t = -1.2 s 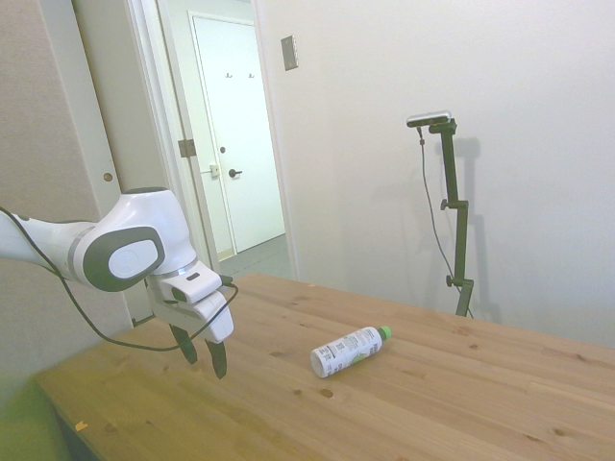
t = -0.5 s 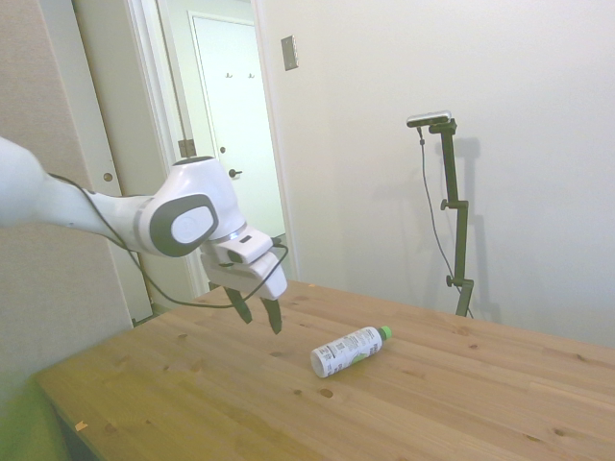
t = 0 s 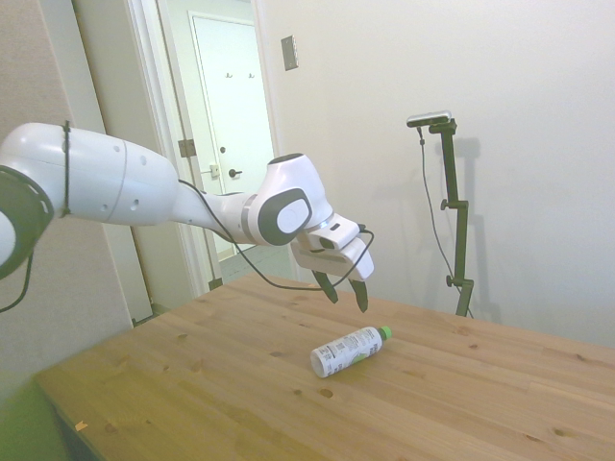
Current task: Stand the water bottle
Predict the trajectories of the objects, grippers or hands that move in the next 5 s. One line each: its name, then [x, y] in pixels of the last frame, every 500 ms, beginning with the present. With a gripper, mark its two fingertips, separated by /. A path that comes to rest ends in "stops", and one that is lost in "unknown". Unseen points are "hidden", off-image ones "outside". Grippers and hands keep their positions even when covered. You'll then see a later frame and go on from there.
white water bottle with green cap: [350, 351] [350, 351] [350, 351] [350, 351] [348, 346] [345, 339] [342, 333] [326, 308] [307, 295] [312, 292] [318, 289]
gripper: [362, 307]/[336, 299] [388, 321]/[363, 311] [392, 338]/[368, 327] [395, 345]/[371, 333] [392, 345]/[372, 334] [385, 342]/[377, 337] [375, 310]/[368, 307] [338, 269]/[331, 267] [313, 257]/[308, 257] [307, 247]/[302, 247] [320, 248]/[314, 247]

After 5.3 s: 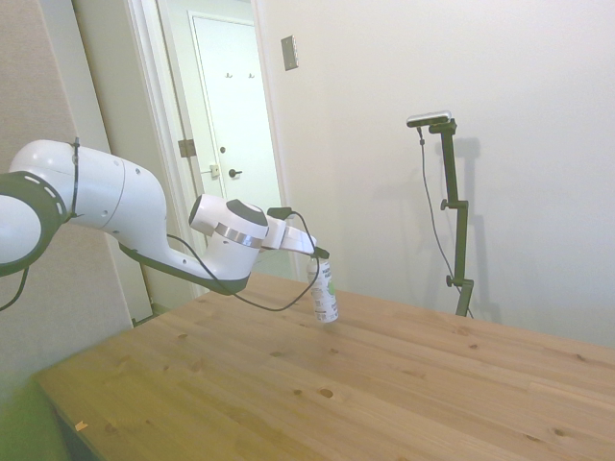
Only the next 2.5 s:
gripper: [325, 255]/[319, 255] [329, 260]/[323, 259] [329, 262]/[324, 260] [331, 264]/[321, 262] [332, 255]/[314, 251] [310, 254]/[291, 250]

